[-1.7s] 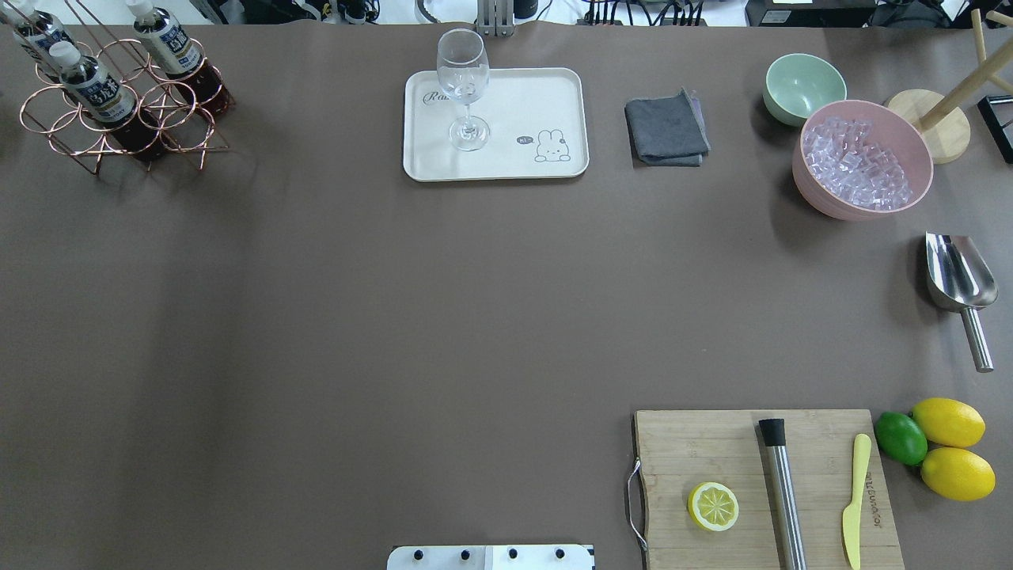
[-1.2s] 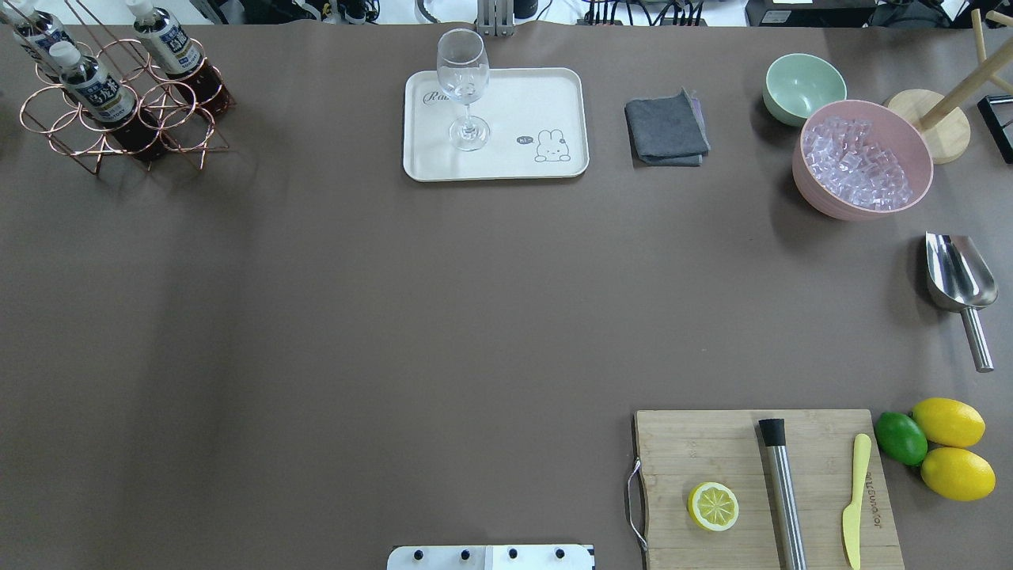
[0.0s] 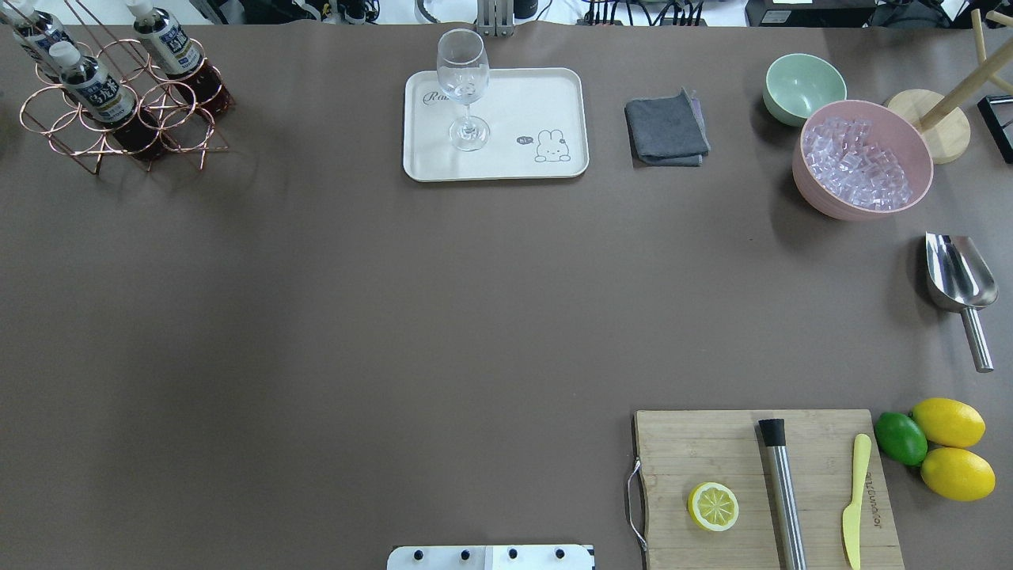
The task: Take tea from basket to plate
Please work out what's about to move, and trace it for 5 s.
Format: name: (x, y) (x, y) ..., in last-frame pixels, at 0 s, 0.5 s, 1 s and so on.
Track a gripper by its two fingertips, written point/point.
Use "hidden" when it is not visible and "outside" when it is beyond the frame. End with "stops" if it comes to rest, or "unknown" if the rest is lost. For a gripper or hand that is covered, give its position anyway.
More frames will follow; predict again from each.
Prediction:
copper wire basket: (120, 98) (120, 98) (120, 98) (120, 98) (120, 98) (120, 98) (120, 97) (102, 104) (123, 102) (201, 143) (272, 217)
tea bottle with white cap: (182, 60) (182, 60) (182, 60) (182, 60) (182, 60) (182, 60) (179, 56) (169, 62) (197, 50) (274, 93) (343, 167)
tea bottle with white cap: (109, 104) (109, 104) (109, 104) (109, 104) (109, 104) (109, 104) (111, 103) (93, 110) (111, 107) (199, 161) (274, 238)
tea bottle with white cap: (59, 59) (59, 59) (59, 59) (59, 59) (59, 59) (59, 59) (57, 60) (33, 72) (45, 69) (126, 114) (192, 191)
robot's left gripper: outside outside outside outside outside outside/(9, 7) outside outside outside outside/(70, 15) (180, 94)/(183, 112)

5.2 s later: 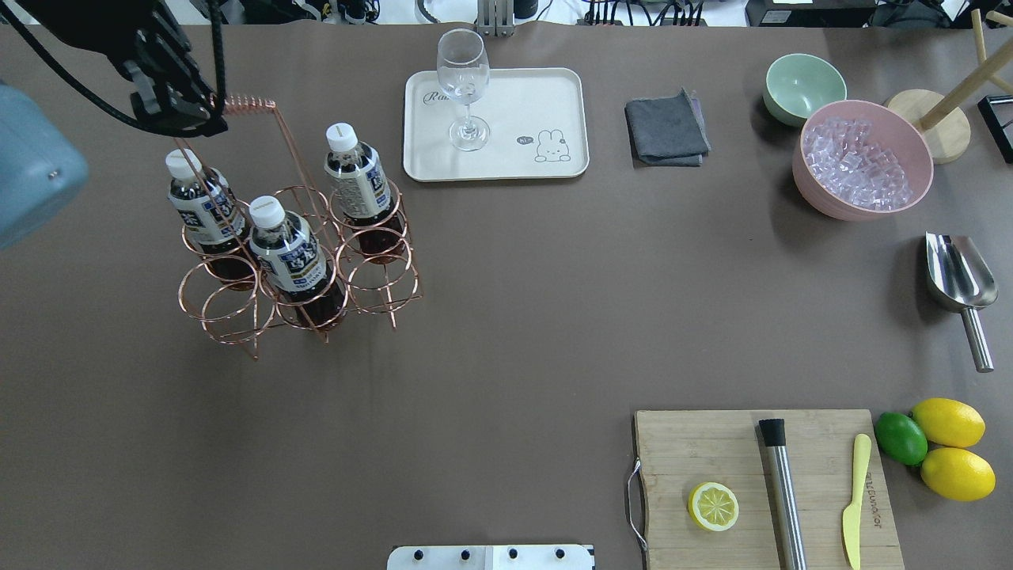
copper wire basket: (294, 245) (357, 277) (414, 300) (455, 296) (470, 297) (480, 300) (485, 309) stops
tea bottle with white cap: (366, 195) (421, 220) (473, 244) (511, 244) (529, 247) (536, 249) (541, 261) stops
tea bottle with white cap: (298, 266) (359, 295) (416, 319) (457, 317) (473, 319) (482, 322) (487, 335) stops
tea bottle with white cap: (212, 220) (277, 248) (336, 272) (378, 269) (394, 268) (403, 272) (409, 287) stops
robot's left gripper: (212, 114)/(216, 133) (298, 177)/(302, 195) (364, 200)/(368, 217) (419, 211)/(423, 227) (447, 212)/(451, 229) (453, 217)/(457, 234) (462, 220)/(466, 237) (465, 218)/(469, 234) (463, 218)/(467, 235) (454, 222)/(458, 239) (449, 224)/(453, 241)
robot's right gripper: outside outside outside outside outside (825, 175)/(894, 218) (676, 220)/(744, 256) (603, 227)/(668, 265) (560, 209)/(618, 253) (532, 199)/(586, 243) (519, 227)/(563, 262)

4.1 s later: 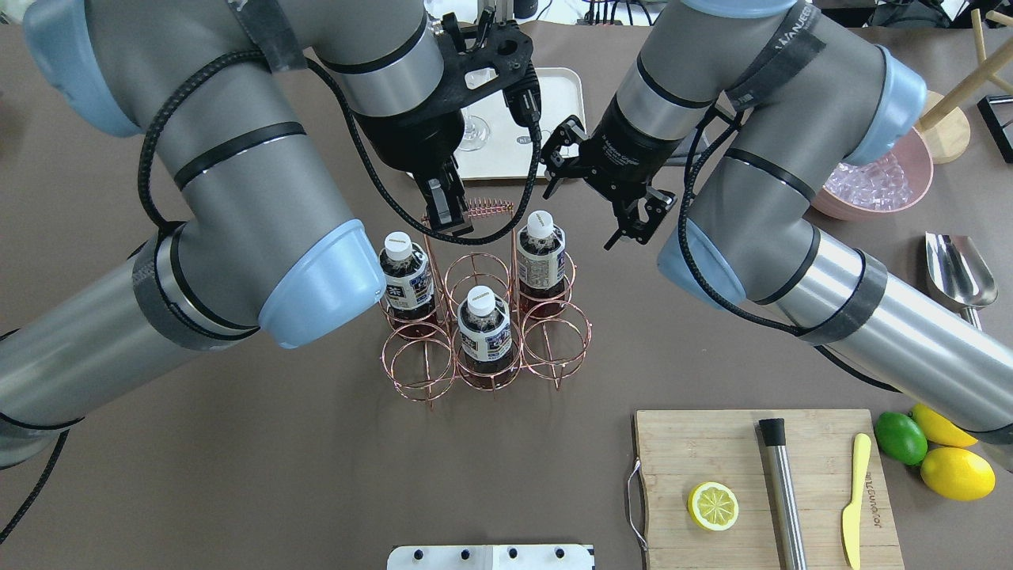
copper wire basket: (484, 309) (484, 310) (483, 311) (483, 312) (483, 312) (483, 312) (468, 303) (421, 260) (335, 179) (263, 175) (169, 166)
tea bottle with white cap: (541, 264) (541, 267) (540, 269) (540, 269) (560, 216) (588, 122) (573, 91) (554, 88) (559, 83) (557, 97) (556, 101)
tea bottle with white cap: (486, 337) (485, 338) (485, 339) (484, 340) (484, 340) (484, 340) (465, 329) (417, 285) (338, 201) (263, 197) (162, 187)
tea bottle with white cap: (408, 287) (408, 288) (407, 289) (407, 290) (407, 290) (407, 290) (392, 282) (341, 244) (249, 171) (172, 171) (75, 152)
robot's left gripper: (461, 219)/(464, 235) (453, 223)/(457, 239) (449, 225)/(452, 241) (449, 226)/(452, 242) (448, 226)/(451, 243) (449, 226)/(452, 242) (425, 221)/(428, 237) (337, 163)/(341, 179) (254, 108)/(259, 123) (151, 77)/(157, 91) (15, 57)/(17, 73)
robot's right gripper: (552, 204)/(608, 249) (529, 204)/(581, 247) (519, 232)/(558, 263) (527, 236)/(550, 254) (555, 185)/(578, 205) (609, 63)/(632, 88) (559, 40)/(582, 59) (555, 53)/(578, 65) (558, 56)/(582, 61) (554, 74)/(577, 75) (545, 77)/(585, 76)

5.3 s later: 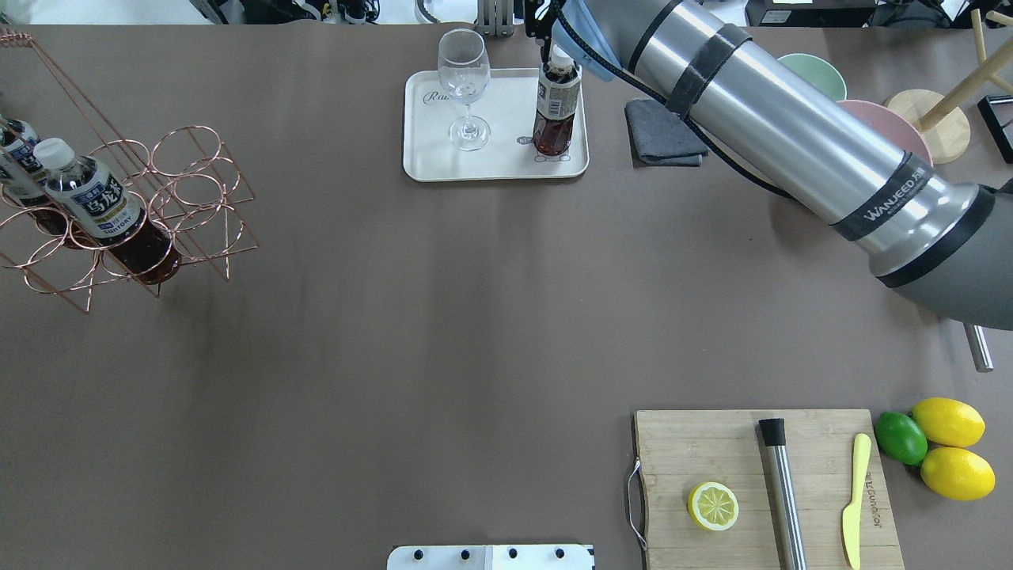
copper wire basket: (123, 196) (121, 168) (118, 140) (116, 114) (121, 110) (126, 108) stops
tea bottle with white cap: (109, 214) (106, 183) (103, 152) (100, 123) (105, 119) (111, 117) (117, 125) stops
tea bottle with white cap: (35, 179) (40, 142) (46, 105) (51, 71) (56, 68) (61, 68) (64, 76) stops
robot's left gripper: outside outside outside (2, 1)/outside outside outside/(1, 10) outside outside outside outside outside
robot's right gripper: (547, 67)/(591, 66) (680, 77)/(744, 67) (979, 181)/outside outside outside outside outside outside outside stops

